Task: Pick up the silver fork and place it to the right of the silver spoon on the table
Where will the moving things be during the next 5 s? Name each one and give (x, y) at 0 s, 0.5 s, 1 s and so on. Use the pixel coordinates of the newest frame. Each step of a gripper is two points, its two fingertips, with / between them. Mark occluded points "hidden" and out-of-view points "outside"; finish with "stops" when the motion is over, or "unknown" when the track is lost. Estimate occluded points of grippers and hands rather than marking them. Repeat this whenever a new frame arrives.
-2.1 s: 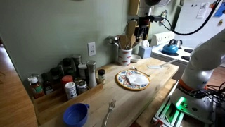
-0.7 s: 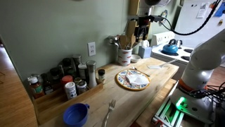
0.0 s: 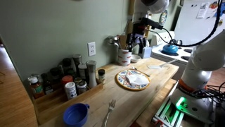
silver fork: (108, 114) (108, 114) (108, 114) (108, 114) (108, 114) (108, 114) (108, 114) (108, 114) (108, 114) (103, 115) (104, 115)
gripper: (141, 53)/(131, 52) (126, 63)/(114, 60) (126, 63)/(113, 61) (131, 78)/(116, 77) (128, 95)/(111, 92) (124, 98)/(107, 95) (122, 104)/(104, 101) (115, 111)/(99, 108) (112, 114)/(100, 112) (106, 111)/(104, 111) (109, 111)/(103, 110)

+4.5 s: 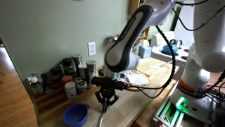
silver fork: (102, 115) (104, 115) (105, 116) (116, 104) (130, 83) (135, 74) (143, 58) (144, 53) (144, 52) (146, 53) (149, 57)
gripper: (106, 111)/(104, 111) (109, 111)/(103, 110) (106, 112)/(105, 112) (116, 99)/(115, 99) (133, 74)/(132, 74) (133, 70)/(132, 71) (141, 55)/(140, 55) (143, 51)/(143, 52) (143, 51)/(143, 52) (145, 52)/(145, 52) (147, 56)/(147, 57)

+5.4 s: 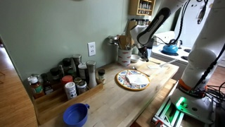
silver fork: (150, 61) (151, 64) (150, 66) (146, 67) (143, 68) (142, 68) (143, 67) (144, 66) (143, 66) (142, 66) (142, 68)
gripper: (148, 60)/(147, 61) (149, 65)/(148, 66) (147, 65)/(146, 66) (143, 67)/(143, 68) (141, 68)/(141, 68) (140, 67)/(140, 67) (141, 66)/(141, 66) (142, 66)/(142, 66) (141, 66)/(141, 66) stops

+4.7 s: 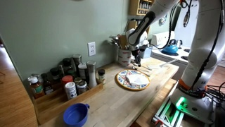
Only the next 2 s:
gripper: (140, 66)/(140, 66) (141, 65)/(140, 67) (143, 63)/(142, 66) (153, 69)/(153, 72) (154, 66)/(154, 68)

